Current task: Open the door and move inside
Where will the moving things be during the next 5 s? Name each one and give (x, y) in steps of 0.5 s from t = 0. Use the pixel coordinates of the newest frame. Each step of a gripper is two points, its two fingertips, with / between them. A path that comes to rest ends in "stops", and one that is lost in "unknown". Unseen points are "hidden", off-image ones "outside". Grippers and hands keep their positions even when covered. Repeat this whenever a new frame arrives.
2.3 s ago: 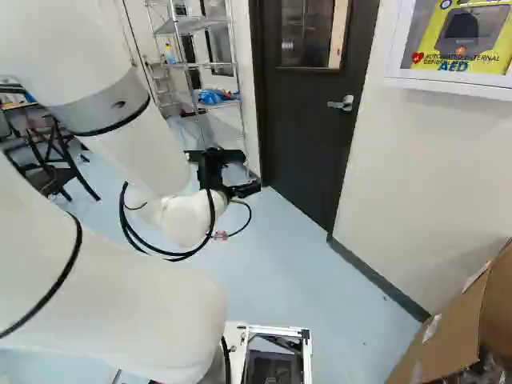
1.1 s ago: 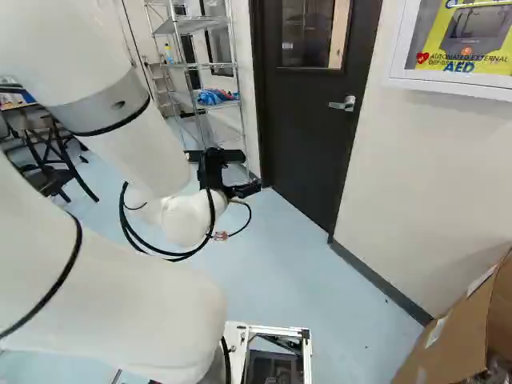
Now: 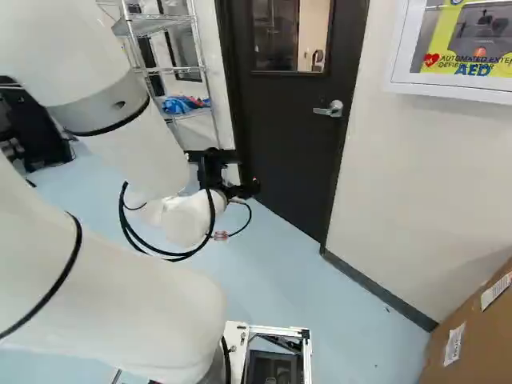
dark door with window and lever handle: (288, 106) (269, 110) (250, 113) (228, 117) (205, 121) (182, 125) (164, 128) (146, 132) (152, 133) stops

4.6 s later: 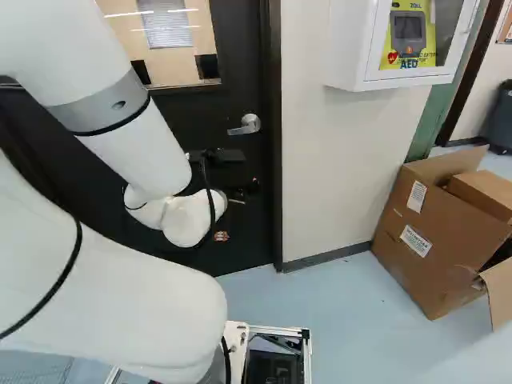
black two-finger gripper: (225, 167)/(258, 183) (225, 162)/(258, 178) (225, 152)/(258, 167) (224, 140)/(258, 154) (222, 128)/(256, 141) (220, 117)/(253, 128) (214, 105)/(246, 115) (212, 99)/(243, 108) (212, 99)/(243, 108) (213, 105)/(243, 114) (211, 113)/(241, 123)

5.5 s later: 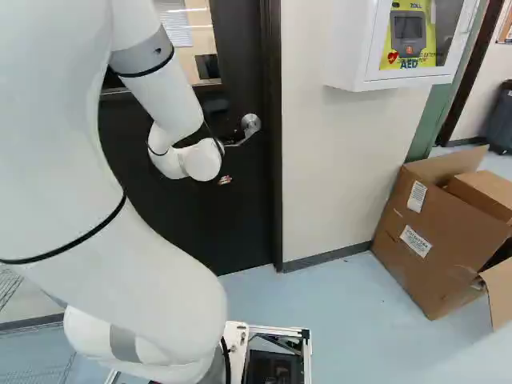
black two-finger gripper: (210, 122)/(238, 131) (212, 130)/(239, 141) (214, 140)/(241, 150) (216, 145)/(243, 155) (218, 144)/(243, 155) (221, 141)/(245, 151) (223, 139)/(246, 148) (226, 135)/(248, 145) (229, 132)/(250, 142) stops

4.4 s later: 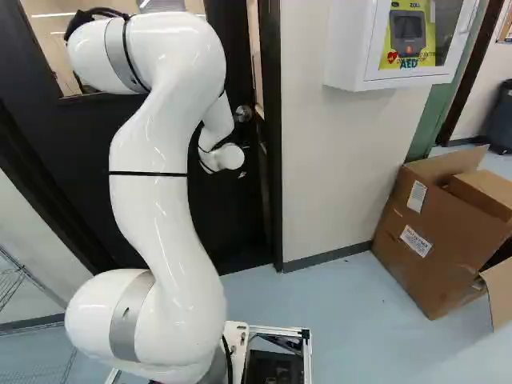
black two-finger gripper: (231, 130)/(250, 139) (231, 130)/(250, 138) (231, 129)/(249, 137) (231, 129)/(248, 137) (231, 129)/(248, 137) (228, 130)/(246, 138) (227, 130)/(245, 139) (225, 131)/(244, 140) (221, 134)/(243, 143) (218, 137)/(241, 146) (216, 141)/(241, 151)

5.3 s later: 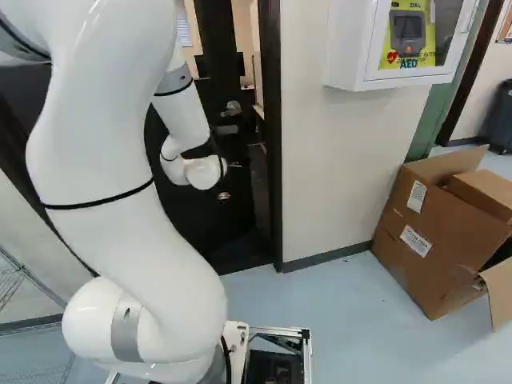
dark door with window and lever handle: (145, 122) (145, 122) (145, 122) (145, 122) (143, 123) (141, 124) (140, 125) (142, 128) (146, 132) (148, 135) (150, 138)
black two-finger gripper: (215, 145)/(242, 155) (212, 152)/(241, 162) (208, 158)/(241, 169) (204, 164)/(239, 175) stops

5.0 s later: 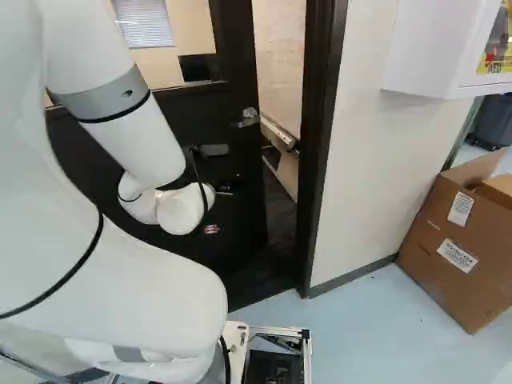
dark door with window and lever handle: (150, 138) (153, 140) (153, 140) (153, 140) (152, 140) (149, 138) (146, 137) (141, 135) (137, 133) (132, 132) (130, 131)
black two-finger gripper: (203, 166)/(238, 177) (203, 166)/(238, 177) (206, 162)/(239, 173) (205, 156)/(236, 166) (204, 151)/(232, 160) (199, 149)/(226, 158) (194, 146)/(219, 155) (185, 145)/(210, 153) (178, 144)/(201, 152) (172, 144)/(194, 152) (168, 144)/(190, 151)

